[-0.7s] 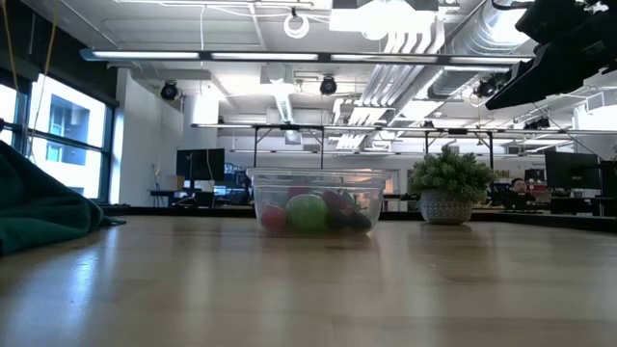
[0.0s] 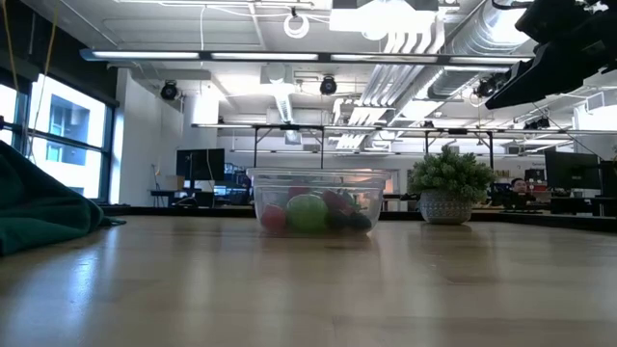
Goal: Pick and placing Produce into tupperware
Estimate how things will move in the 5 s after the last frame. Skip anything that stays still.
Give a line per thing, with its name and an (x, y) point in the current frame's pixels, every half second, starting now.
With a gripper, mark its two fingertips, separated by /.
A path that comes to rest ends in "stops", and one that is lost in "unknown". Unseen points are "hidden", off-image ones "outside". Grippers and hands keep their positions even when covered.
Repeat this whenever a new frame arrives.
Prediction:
robot's left gripper: outside outside outside (142, 2)/(142, 2) (147, 18)/(147, 18) (150, 55)/(150, 54) (150, 64)/(150, 64) stops
robot's right gripper: (494, 105)/(487, 108) (494, 104)/(486, 108) (497, 102)/(489, 107) (496, 99)/(487, 104) outside/(462, 18) outside outside outside (510, 18)/(503, 32) (505, 30)/(504, 31) (487, 43)/(487, 44)

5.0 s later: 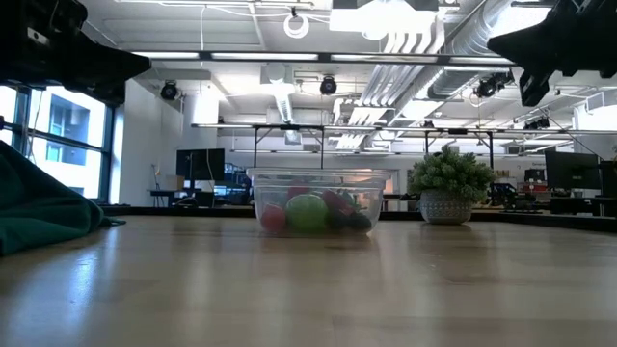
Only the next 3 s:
robot's right gripper: (487, 43)/(487, 44) (482, 83)/(482, 83) stops

